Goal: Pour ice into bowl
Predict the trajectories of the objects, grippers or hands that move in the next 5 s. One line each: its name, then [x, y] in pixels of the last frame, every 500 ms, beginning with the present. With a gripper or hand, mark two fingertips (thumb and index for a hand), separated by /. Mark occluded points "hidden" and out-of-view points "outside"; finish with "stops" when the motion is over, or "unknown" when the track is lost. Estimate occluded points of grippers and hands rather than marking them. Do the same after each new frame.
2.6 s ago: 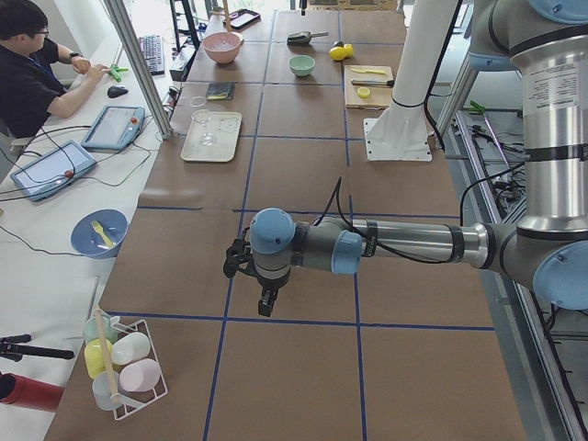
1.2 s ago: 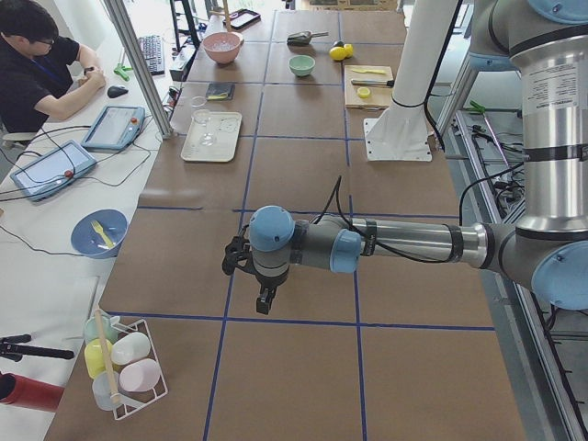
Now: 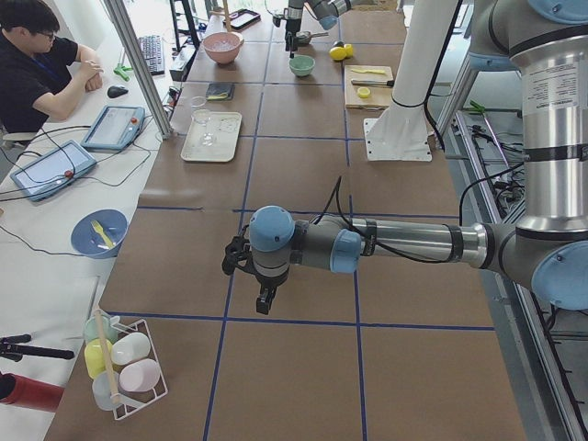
green bowl: [301, 65] [298, 66] [295, 68] [285, 82] [278, 103] [285, 138] [290, 164] stops
hand on the left: [93, 63]/[102, 68] [63, 49]/[70, 48] [34, 35]/[38, 29] [26, 35]/[29, 28] [24, 39]/[27, 32] [24, 44]/[27, 37] [24, 48]/[27, 40] [20, 47]/[25, 39] [16, 45]/[22, 37] [13, 43]/[20, 35] [15, 41]/[19, 33]
hand on the right: [88, 85]/[91, 90] [77, 62]/[78, 63] [66, 40]/[66, 36] [60, 33]/[57, 26] [55, 29]/[49, 21] [53, 22]/[46, 14] [51, 17]/[45, 8] [51, 14]/[46, 5] [51, 12]/[48, 2] [51, 14]/[49, 4] [51, 28]/[48, 18]
robot's left gripper: [267, 307]/[277, 276] [266, 307]/[277, 275] [265, 306]/[277, 275] [265, 306]/[277, 275] [265, 306]/[277, 275] [265, 306]/[277, 275] [267, 307]/[278, 276] [267, 308]/[278, 277] [256, 296]/[270, 267] [234, 274]/[255, 249] [221, 236]/[247, 217]
robot's right gripper: [294, 57]/[290, 51] [295, 60]/[292, 55] [292, 59]/[292, 58] [282, 70]/[282, 70] [279, 101]/[279, 101] [287, 141]/[287, 140] [291, 152]/[291, 152] [281, 146]/[282, 138] [252, 99]/[253, 88] [250, 47]/[246, 38] [265, 18]/[259, 10]

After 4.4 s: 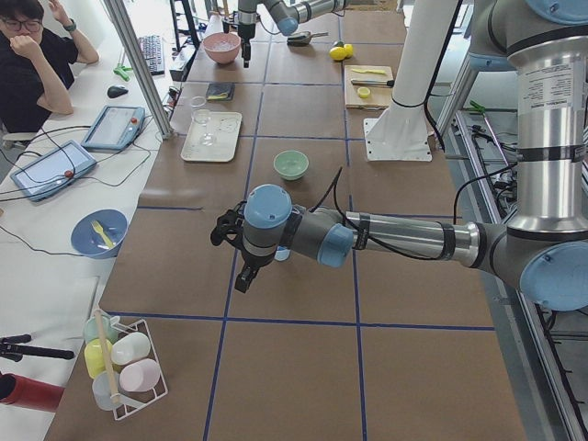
hand on the left: [13, 44]/[20, 36] [15, 42]/[19, 33] [16, 39]/[19, 31] [17, 40]/[19, 31] [16, 40]/[17, 32] [13, 40]/[9, 33] [11, 41]/[5, 34] [10, 44]/[3, 36] stops
hand on the right: [51, 10]/[50, 0] [51, 25]/[48, 15] [51, 39]/[46, 29] [52, 42]/[47, 32] [52, 42]/[47, 31] [50, 42]/[46, 29] [49, 41]/[44, 28] stops
robot's left gripper: [241, 282]/[259, 255] [219, 245]/[245, 225] [232, 226]/[255, 208] [250, 226]/[264, 204] [276, 233]/[282, 209] [285, 249]/[288, 226] [284, 254]/[287, 232] [282, 255]/[285, 233] [281, 260]/[283, 239] [276, 262]/[278, 240] [272, 259]/[274, 237]
robot's right gripper: [248, 57]/[245, 48] [262, 22]/[255, 14] [273, 14]/[267, 6] [280, 13]/[275, 5] stops

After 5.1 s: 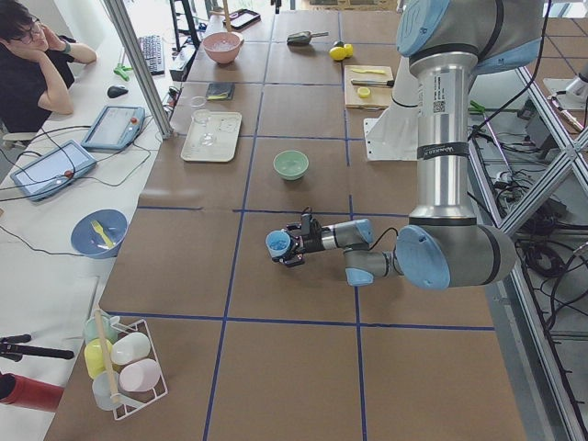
light blue cup: [278, 244] [278, 237] [278, 230] [277, 219] [277, 198] [277, 177] [278, 167] stops
hand on the left: [9, 47]/[2, 40] [10, 46]/[3, 38] [11, 46]/[5, 37] [11, 45]/[6, 37] [12, 46]/[9, 37] [13, 47]/[12, 38] [13, 47]/[13, 38] [13, 47]/[12, 38] [14, 46]/[14, 37] stops
hand on the right: [46, 38]/[40, 26] [46, 38]/[40, 26] [46, 38]/[40, 27] [46, 39]/[41, 28] [47, 39]/[42, 28] [48, 40]/[43, 29] [48, 40]/[43, 29] [48, 40]/[43, 30] [49, 42]/[45, 32] stops
robot's left gripper: [272, 259]/[274, 237] [270, 257]/[272, 240] [270, 243]/[272, 228] [267, 204]/[272, 192] [264, 184]/[271, 179] [265, 172]/[271, 175] [270, 164]/[276, 172] [271, 161]/[275, 173] [271, 159]/[274, 174] [271, 157]/[273, 172] [272, 154]/[273, 170]
robot's right gripper: [280, 11]/[275, 3] [280, 11]/[275, 3] [281, 10]/[277, 2] [289, 10]/[287, 2] [294, 10]/[293, 2] stops

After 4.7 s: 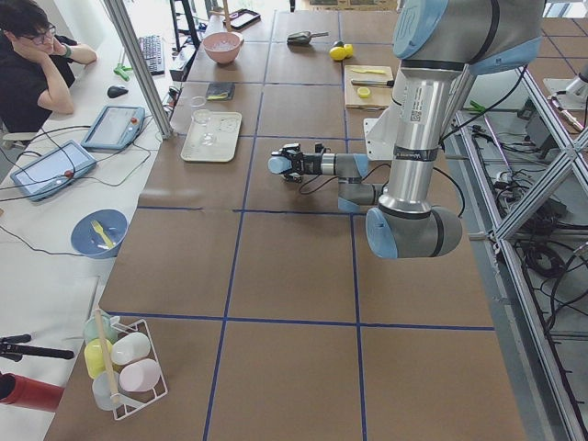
light blue cup: [279, 164] [279, 162] [279, 159] [280, 151] [295, 139] [310, 127] [321, 121] [321, 132] [321, 144] [311, 164] [291, 194]
hand on the left: [15, 44]/[17, 37] [15, 42]/[17, 35] [16, 41]/[17, 33] [17, 40]/[17, 31] [17, 40]/[17, 31] [17, 40]/[17, 31] [16, 39]/[17, 31] [16, 39]/[15, 30] [15, 38]/[14, 30] [14, 35]/[14, 26] [15, 31]/[18, 20]
hand on the right: [51, 45]/[48, 35] [50, 45]/[46, 36] [50, 46]/[44, 38] [50, 46]/[43, 39] [50, 46]/[44, 39] [50, 46]/[44, 39] [51, 46]/[44, 38] [51, 44]/[45, 34] [51, 43]/[46, 31] [48, 38]/[42, 25] [45, 33]/[35, 19]
robot's left gripper: [271, 155]/[273, 171] [272, 154]/[273, 170] [272, 153]/[273, 169] [273, 140]/[275, 155] [286, 135]/[290, 143] [304, 133]/[311, 125] [313, 128]/[319, 116] [315, 138]/[323, 127] [309, 154]/[322, 147] [296, 180]/[308, 170] [279, 213]/[287, 198]

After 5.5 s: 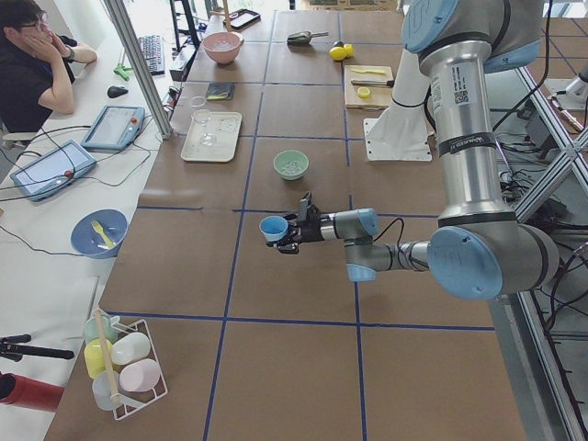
light blue cup: [274, 230] [270, 240] [271, 244] [274, 244] [278, 245] stops
hand on the left: [24, 38]/[32, 27] [25, 41]/[33, 33] [26, 39]/[33, 31] [26, 35]/[32, 26] [26, 32]/[32, 21] [28, 35]/[33, 23] [28, 37]/[32, 26] [24, 38]/[26, 29] [20, 40]/[20, 32] stops
robot's left gripper: [266, 245]/[269, 229] [262, 256]/[263, 239] [262, 259]/[264, 243] [265, 259]/[267, 243] [270, 258]/[272, 240] [272, 261]/[275, 238] [269, 250]/[271, 226] [259, 236]/[262, 213] [232, 228]/[241, 208] [207, 234]/[224, 221] [203, 274]/[220, 253]

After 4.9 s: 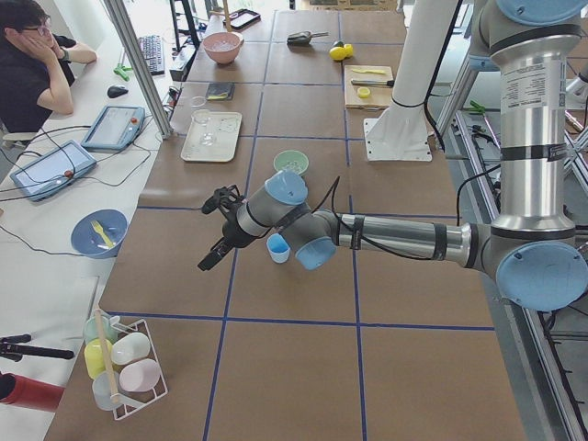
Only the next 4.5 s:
green bowl: [290, 164] [290, 164] [290, 164] [290, 164] [290, 164] [290, 164] [290, 164] [290, 164] [284, 152] [274, 132]
ice cubes: [290, 168] [290, 168] [290, 168] [290, 168] [290, 168] [290, 168] [290, 168] [290, 168] [285, 156] [275, 136]
hand on the left: [20, 40]/[23, 33] [23, 40]/[26, 33] [29, 42]/[31, 35] [36, 44]/[37, 37] [40, 45]/[40, 38] [40, 43]/[42, 37] stops
hand on the right: [49, 40]/[44, 27] [50, 40]/[45, 27] [51, 34]/[45, 23] [52, 27]/[44, 18] [53, 26]/[45, 17] [54, 30]/[47, 22] [54, 34]/[50, 27] stops
robot's left gripper: [201, 267]/[220, 248] [217, 309]/[231, 281] [252, 315]/[259, 282] [252, 308]/[259, 276] [252, 305]/[262, 274] stops
robot's right gripper: [294, 5]/outside [293, 4]/outside [288, 1]/outside [286, 15]/[280, 12] [284, 66]/[280, 59] [292, 117]/[290, 107] [294, 147]/[294, 135] [291, 158]/[292, 150] [290, 152]/[290, 151] [274, 113]/[274, 113]

